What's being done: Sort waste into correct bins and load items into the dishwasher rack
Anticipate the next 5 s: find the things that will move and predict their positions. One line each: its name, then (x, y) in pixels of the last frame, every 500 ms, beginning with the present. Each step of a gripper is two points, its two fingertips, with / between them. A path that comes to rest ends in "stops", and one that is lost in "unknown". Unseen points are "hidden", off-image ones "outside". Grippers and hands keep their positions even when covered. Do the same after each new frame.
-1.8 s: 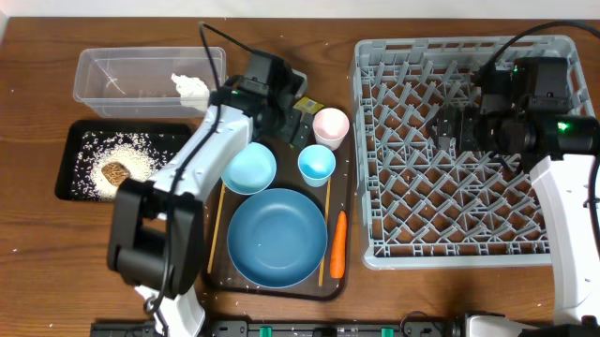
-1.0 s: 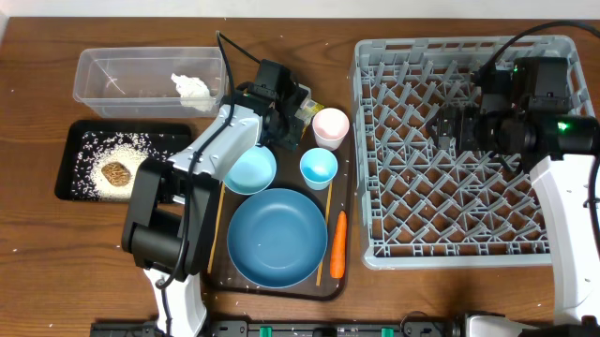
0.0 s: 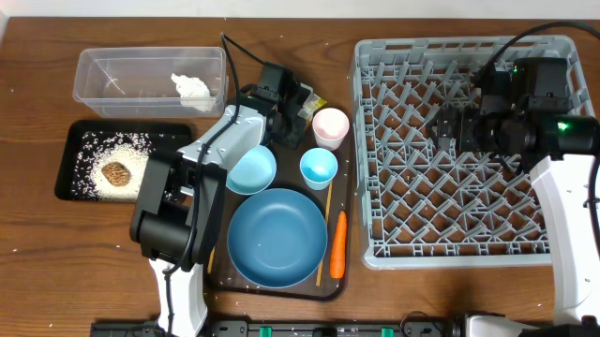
yellow-green snack wrapper: (302, 110) (302, 110) (300, 108) (284, 100) (264, 89) (249, 90) (284, 99) (279, 109) stops
robot's left gripper: (296, 131)/(297, 131) (295, 134)/(296, 134) (295, 122)/(296, 123) (290, 120)/(291, 120) (261, 89)/(262, 89) (193, 51)/(194, 51) (184, 52)/(208, 53) (242, 46)/(284, 58) (261, 72)/(298, 84) (272, 87)/(306, 100) (273, 87)/(305, 100)

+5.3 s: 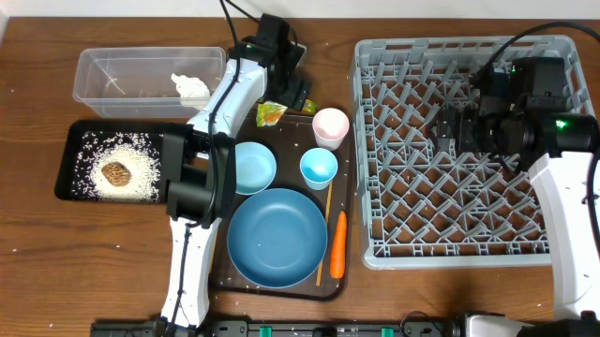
yellow-green snack wrapper: (280, 110) (270, 118) (269, 116) (268, 114) (268, 114) (265, 109) (254, 81) (226, 56) (173, 74) (162, 90) (161, 90)
robot's left gripper: (274, 87)/(304, 99) (277, 95)/(301, 105) (282, 99)/(294, 103) (263, 85)/(292, 98) (262, 97)/(292, 114) (274, 103)/(284, 109) (278, 106)/(279, 106) (218, 27)/(219, 27) (150, 61)/(183, 65) (167, 58)/(204, 63) (244, 89)/(277, 101)

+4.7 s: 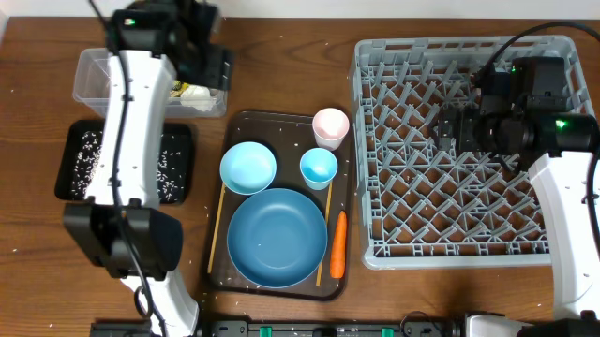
pink cup: (330, 128) (330, 128) (330, 129) (331, 130) (329, 138) (317, 119) (333, 97) (344, 84) stops
robot's left gripper: (196, 68)/(231, 76) (276, 104)/(306, 120) (301, 116)/(328, 133) (310, 120)/(324, 128) (320, 131)/(321, 131) (305, 112)/(306, 113) (322, 91)/(322, 91) (337, 82)/(337, 82) (341, 83)/(341, 83) stops
robot's right gripper: (431, 128)/(477, 128) (430, 129)/(475, 132) (423, 145)/(467, 147) (423, 144)/(467, 146) (423, 144)/(467, 146) (411, 129)/(451, 129) (386, 110)/(411, 93) (352, 121)/(367, 91) (350, 108)/(361, 85) (351, 106)/(359, 88) (353, 103)/(361, 87)

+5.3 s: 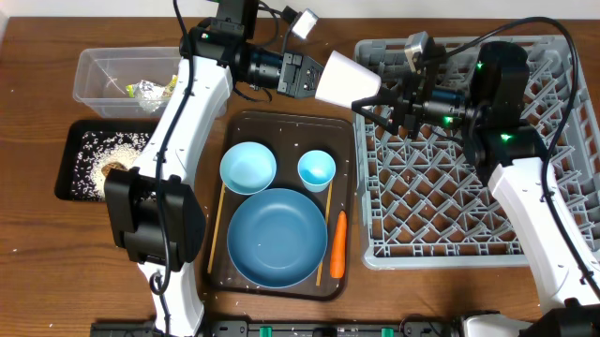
pink cup: (347, 81) (384, 71) (410, 90) (428, 127) (447, 165) (441, 189) (429, 211) (417, 233) stops
robot's left gripper: (341, 83)/(343, 84) (338, 83)/(341, 84) (317, 89)/(325, 91) (302, 94)/(312, 97) (289, 107)/(300, 109) (287, 108)/(297, 111) (285, 111)/(296, 113) (284, 112)/(295, 114) (285, 114)/(296, 116) (311, 150)/(325, 159) (298, 164)/(311, 173)
robot's right gripper: (354, 103)/(363, 86) (390, 91)/(401, 81) (414, 91)/(431, 91) (443, 90)/(467, 95) (449, 165)/(474, 171) (432, 202)/(458, 204) (430, 225)/(455, 227) (416, 220)/(461, 224) (415, 176)/(463, 179) (424, 153)/(474, 157) (424, 153)/(474, 157)

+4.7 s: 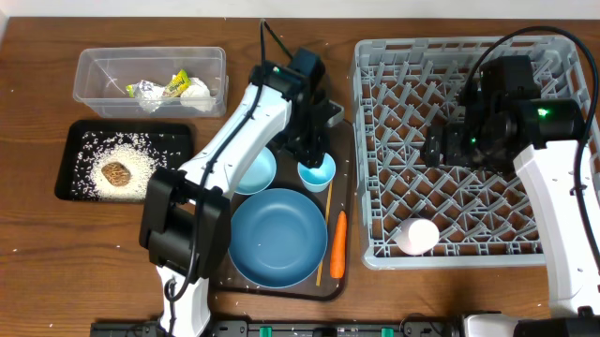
light blue cup: (316, 171) (313, 175) (312, 159) (321, 103) (333, 102) (338, 105) (352, 105) (398, 108) (434, 156) (454, 173) (473, 189)
robot's left gripper: (306, 156)/(320, 166) (304, 166)/(305, 167) (300, 152)/(301, 152) (306, 97)/(306, 98) (320, 94)/(320, 95) (329, 99)/(329, 99) (329, 98)/(329, 100) (315, 100)/(319, 103) (298, 102)/(304, 105) (293, 108)/(300, 111) (281, 116)/(288, 118)
robot's right gripper: (424, 153)/(474, 157) (424, 152)/(474, 156) (408, 138)/(455, 137) (371, 117)/(400, 95) (348, 128)/(360, 95) (335, 129)/(339, 106) (345, 124)/(349, 105) (393, 119)/(409, 115) (432, 175)/(458, 179) (470, 191)/(501, 196) (465, 196)/(496, 203)

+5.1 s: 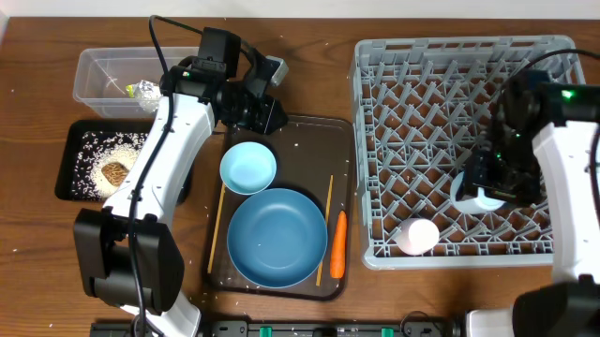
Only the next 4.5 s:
light blue cup: (477, 193) (465, 216) (459, 229) (454, 236) (454, 236) (454, 236) hidden hidden hidden hidden
robot's left gripper: (280, 116)/(287, 118) (279, 116)/(286, 118) (279, 116)/(286, 118) (279, 116)/(286, 118) (274, 122)/(282, 124) (257, 121)/(268, 124) (232, 131)/(253, 133) (196, 134)/(217, 129) (199, 135)/(220, 130) (199, 140)/(220, 135)
robot's right gripper: (462, 200)/(491, 207) (450, 225)/(479, 232) (440, 224)/(490, 237) (441, 198)/(493, 211) (432, 169)/(480, 179) (383, 150)/(427, 148) (315, 122)/(351, 111) (271, 141)/(292, 136) (266, 154)/(276, 152) (261, 164)/(263, 163)

